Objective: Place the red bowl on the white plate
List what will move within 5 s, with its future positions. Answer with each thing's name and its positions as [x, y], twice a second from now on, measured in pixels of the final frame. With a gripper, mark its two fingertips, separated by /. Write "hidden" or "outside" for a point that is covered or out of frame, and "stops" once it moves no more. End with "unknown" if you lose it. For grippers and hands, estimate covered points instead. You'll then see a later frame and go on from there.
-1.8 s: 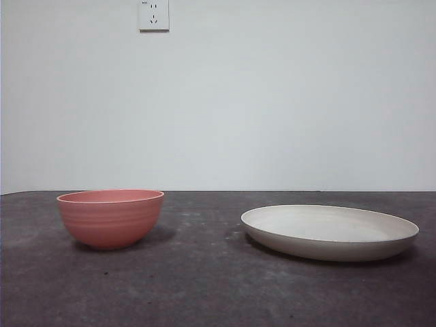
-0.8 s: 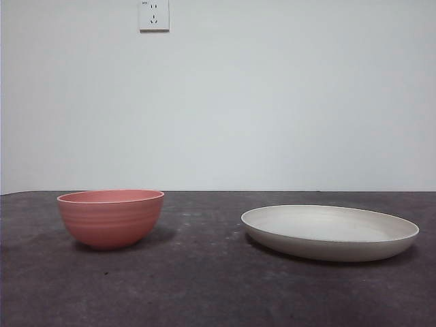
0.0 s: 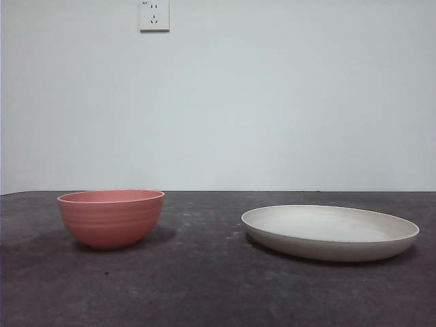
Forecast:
red bowl: [110, 219] [110, 219] [110, 219] [110, 219] [110, 219] [108, 219] [127, 195] [230, 139] [301, 190] [310, 212] [311, 215]
left gripper: outside outside [0, 60]/[25, 41] [18, 118]/[68, 100] [38, 188]/[91, 184] [52, 202]/[82, 202] [84, 183]/[92, 183] [185, 132]/[191, 130] [254, 182]/[261, 180] [259, 194]/[277, 191] [226, 98]/[249, 89]

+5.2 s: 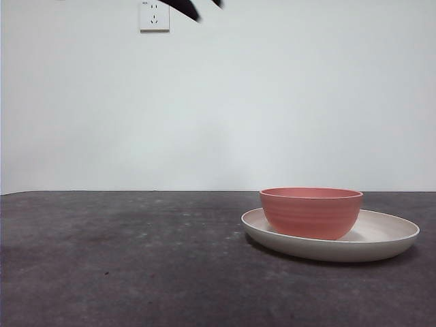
red bowl: [311, 215] [311, 215] [311, 215] [311, 215] [311, 215] [311, 215] [311, 215] [311, 215] [310, 214] [296, 184] [253, 160]
white plate: [330, 233] [330, 233] [330, 233] [330, 233] [330, 233] [330, 233] [330, 233] [330, 233] [329, 232] [313, 203] [268, 181]
left gripper: [199, 20]/[221, 6] [122, 41]/[142, 10] [116, 44]/[135, 9] stops
right gripper: outside outside outside [406, 116]/[435, 131] [393, 170]/[430, 185] [389, 202]/[420, 214] [390, 218]/[413, 224] [395, 226]/[406, 228] [395, 231]/[404, 232] [378, 206]/[386, 208] [334, 187]/[342, 190]

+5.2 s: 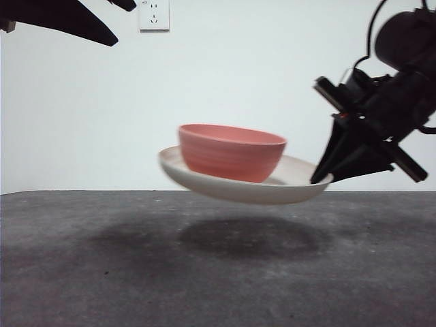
red bowl: [232, 154] [201, 162] [199, 206] [199, 214] [197, 217] stops
white plate: [245, 175] [211, 179] [209, 221] [209, 229] stops
left gripper: [116, 44]/[134, 9] [115, 44]/[134, 9] [114, 44]/[133, 10] [114, 44]/[133, 10] [114, 44]/[133, 10] [114, 44]/[133, 10] [114, 44]/[133, 10] [114, 44]/[133, 10] [118, 38]/[130, 16] [121, 30]/[126, 23] [121, 27]/[125, 20]
right gripper: [313, 183]/[321, 185] [281, 183]/[288, 185] [278, 220]/[286, 224] [270, 227]/[286, 237] [272, 196]/[297, 210] [299, 120]/[327, 134] [356, 43]/[386, 63] [375, 15]/[403, 41] [366, 10]/[384, 27] [353, 7]/[359, 12] [341, 0]/[346, 2]

